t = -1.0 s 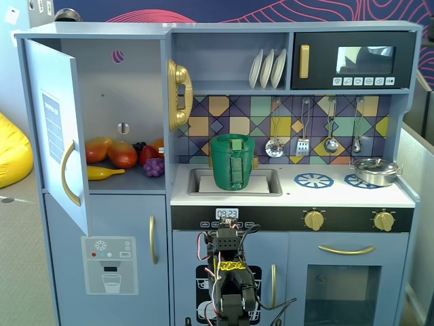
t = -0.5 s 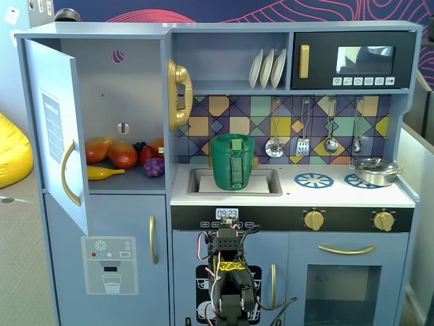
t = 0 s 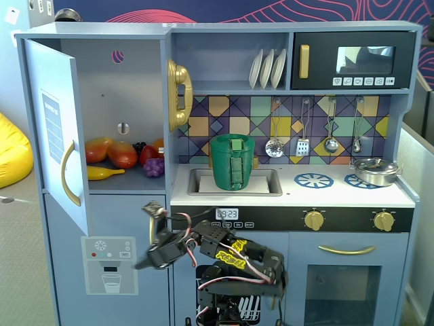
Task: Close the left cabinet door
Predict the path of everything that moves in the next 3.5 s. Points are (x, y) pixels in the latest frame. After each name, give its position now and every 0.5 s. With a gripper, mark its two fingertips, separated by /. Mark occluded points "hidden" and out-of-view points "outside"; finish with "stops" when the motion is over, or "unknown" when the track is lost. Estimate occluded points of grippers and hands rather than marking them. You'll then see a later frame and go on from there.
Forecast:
blue cabinet door with gold handle: (57, 128) (57, 128) (56, 128) (72, 126) (93, 117) (98, 115) stops
black robot gripper: (138, 258)/(134, 268) (71, 253)/(69, 264) (25, 234)/(24, 246) (56, 205)/(55, 218) (114, 174)/(108, 183) (136, 169)/(128, 177) (178, 198)/(174, 207) (229, 233)/(229, 244)

